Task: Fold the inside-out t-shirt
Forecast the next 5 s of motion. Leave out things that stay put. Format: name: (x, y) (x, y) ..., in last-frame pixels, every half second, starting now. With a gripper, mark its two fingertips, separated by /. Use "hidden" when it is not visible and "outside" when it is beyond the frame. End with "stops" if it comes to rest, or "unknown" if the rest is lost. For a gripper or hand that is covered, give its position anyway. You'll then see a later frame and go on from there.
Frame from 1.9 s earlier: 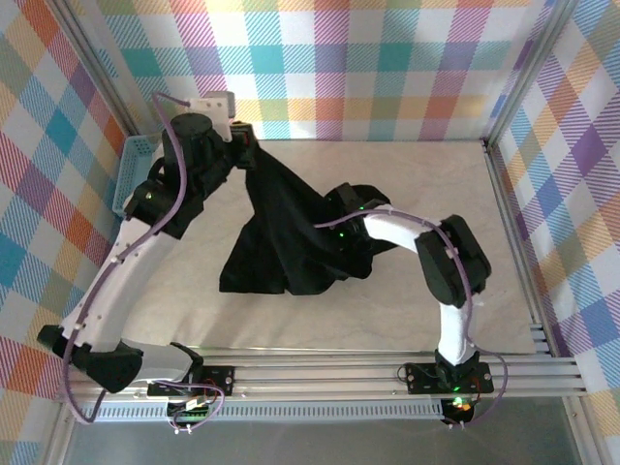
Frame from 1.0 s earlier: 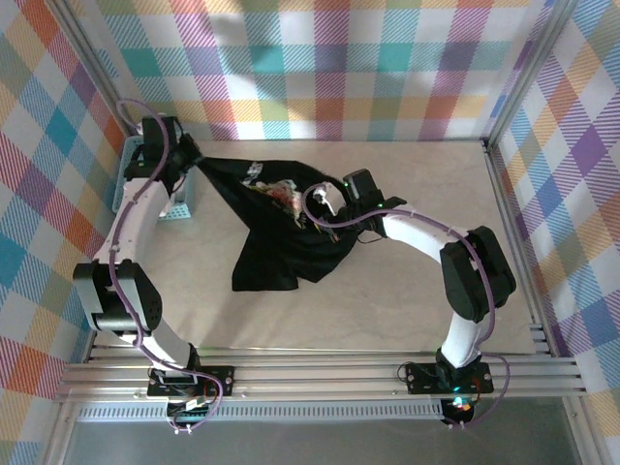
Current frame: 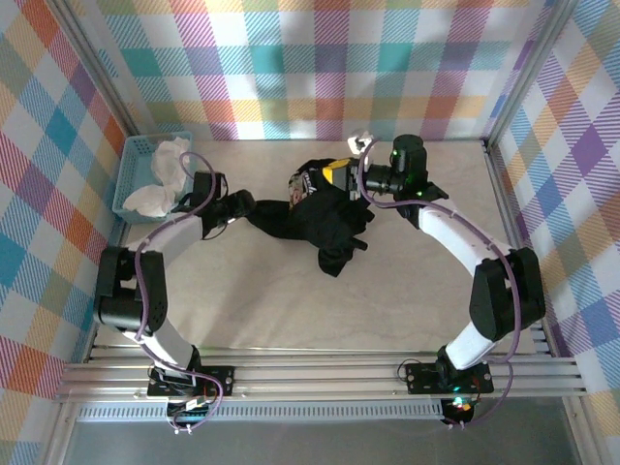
black t-shirt: (318, 213) (310, 219) (302, 225) (309, 197) (314, 225) (314, 227) (313, 227) (310, 226) stops
robot's left gripper: (232, 211)/(250, 202) (293, 193)/(313, 187) (307, 190)/(314, 187) (257, 206)/(258, 206) (249, 227)/(266, 220) (292, 205)/(311, 208) (293, 182)/(293, 182) (270, 157)/(270, 157) (263, 163)/(263, 163) (234, 216)/(256, 213) (273, 222)/(293, 226)
robot's right gripper: (325, 170)/(325, 170) (322, 184)/(322, 184) (323, 183)/(323, 183) (356, 135)/(356, 135) (344, 169)/(344, 169) (344, 174)/(344, 174) (370, 156)/(370, 156) (365, 127)/(365, 127) (338, 147)/(338, 147) (329, 168)/(329, 168) (327, 167)/(327, 167)

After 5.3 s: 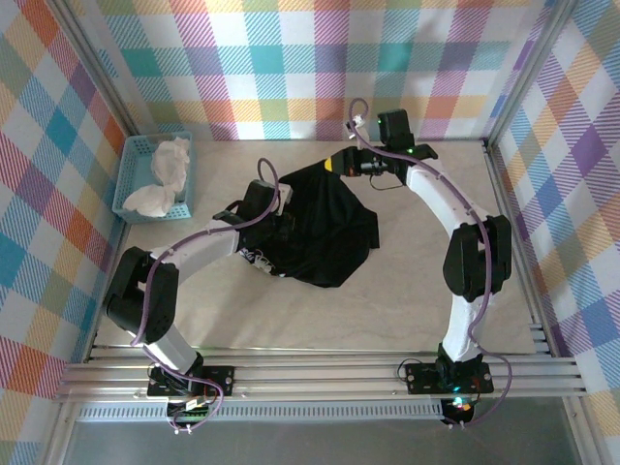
black t-shirt: (308, 227) (311, 236) (312, 242) (313, 244) stops
robot's left gripper: (287, 221)/(289, 222) (288, 194)/(288, 194) (286, 201)/(286, 201) (257, 205)/(258, 205) (251, 243)/(274, 243) (288, 247)/(288, 247) (289, 235)/(289, 235) (288, 236)/(288, 236) (285, 236)/(285, 236) (251, 226)/(260, 224) (262, 246)/(280, 247)
robot's right gripper: (328, 165)/(328, 165) (332, 161)/(345, 159) (314, 239)/(327, 230) (322, 221)/(322, 221) (318, 228)/(318, 228) (331, 221)/(332, 221) (338, 232)/(350, 225) (314, 248)/(333, 230) (308, 260)/(322, 240) (308, 240)/(308, 240) (310, 235)/(311, 235)

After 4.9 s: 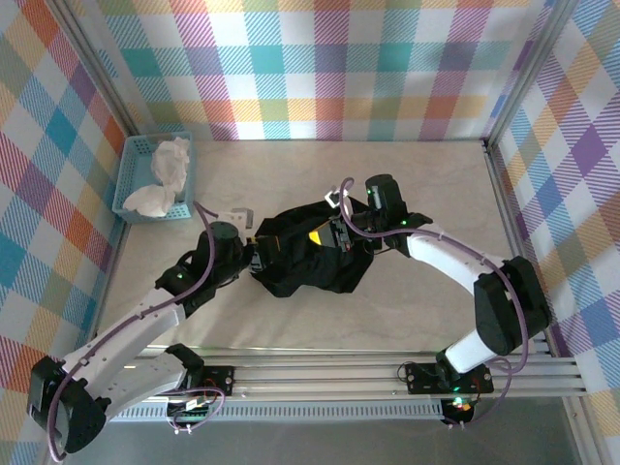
robot's left gripper: (257, 240)/(274, 241) (273, 257)/(288, 259) (285, 246)/(292, 246) (297, 239)/(297, 239) (298, 234)/(299, 234) (298, 234)/(299, 235) (292, 233)/(292, 233) (269, 232)/(271, 232) (263, 235)/(284, 241) (296, 242)/(305, 249) (308, 235)/(308, 235)
robot's right gripper: (311, 236)/(311, 236) (310, 233)/(310, 233) (312, 232)/(312, 232) (329, 214)/(332, 213) (338, 229)/(354, 216) (314, 246)/(323, 236) (309, 235)/(309, 235) (316, 232)/(316, 232) (314, 232)/(314, 232) (317, 238)/(317, 238) (334, 233)/(343, 227)

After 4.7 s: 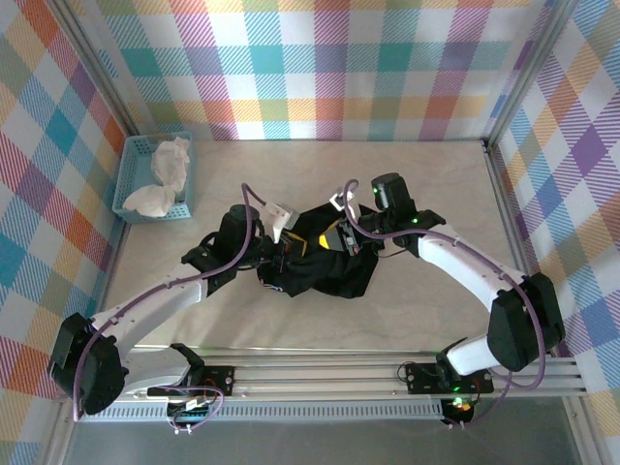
robot's left gripper: (307, 243)/(307, 243) (306, 234)/(306, 234) (298, 233)/(298, 233) (276, 233)/(284, 232) (280, 241)/(294, 244) (299, 242)/(310, 245) (298, 235)/(298, 235) (270, 214)/(270, 214) (278, 230)/(279, 230) (277, 232)/(277, 232) (262, 226)/(262, 226)
robot's right gripper: (319, 239)/(320, 239) (334, 240)/(346, 231) (326, 247)/(326, 246) (322, 239)/(322, 239) (317, 239)/(317, 239) (317, 239)/(317, 239) (324, 236)/(324, 236) (330, 232)/(330, 232) (321, 242)/(332, 230) (309, 234)/(312, 230) (329, 231)/(330, 230)

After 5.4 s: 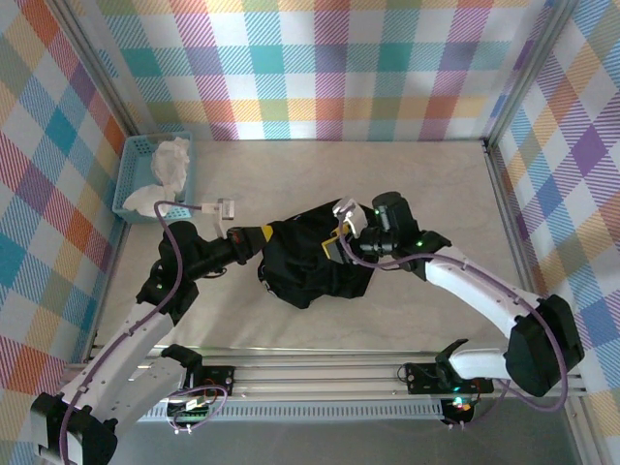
robot's left gripper: (270, 228)/(270, 228) (270, 228)/(270, 228) (270, 227)/(270, 227) (258, 223)/(258, 223) (256, 232)/(256, 232) (267, 230)/(267, 230) (273, 234)/(273, 234) (240, 238)/(256, 234) (280, 254)/(292, 254) (292, 249)/(292, 249) (297, 260)/(297, 260)
robot's right gripper: (323, 246)/(331, 237) (305, 267)/(309, 251) (305, 250)/(306, 243) (325, 235)/(325, 235) (325, 241)/(325, 241) (316, 254)/(327, 238) (289, 242)/(292, 235) (290, 230)/(290, 230) (292, 224)/(292, 224) (321, 212)/(321, 212) (334, 228)/(344, 224)

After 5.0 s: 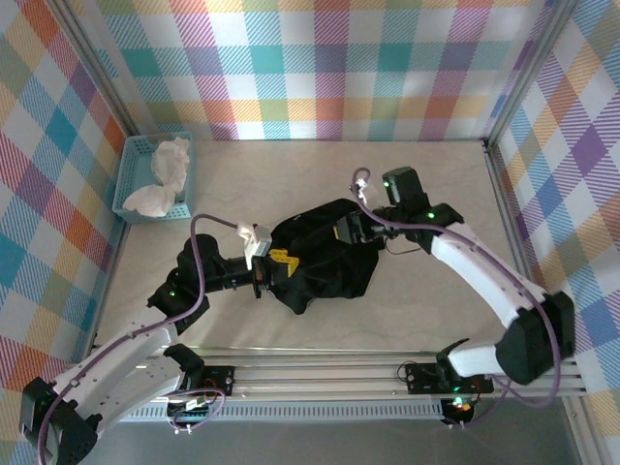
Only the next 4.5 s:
robot's left gripper: (297, 260)/(297, 260) (297, 258)/(297, 258) (297, 258)/(297, 258) (246, 243)/(261, 245) (258, 262)/(274, 265) (278, 263)/(278, 263) (276, 270)/(277, 271) (265, 254)/(281, 262) (275, 244)/(291, 264) (290, 241)/(296, 262)
robot's right gripper: (335, 229)/(345, 224) (329, 266)/(333, 258) (319, 265)/(325, 254) (288, 248)/(288, 248) (280, 234)/(280, 234) (291, 231)/(291, 231) (302, 234)/(302, 234) (306, 242)/(306, 242) stops

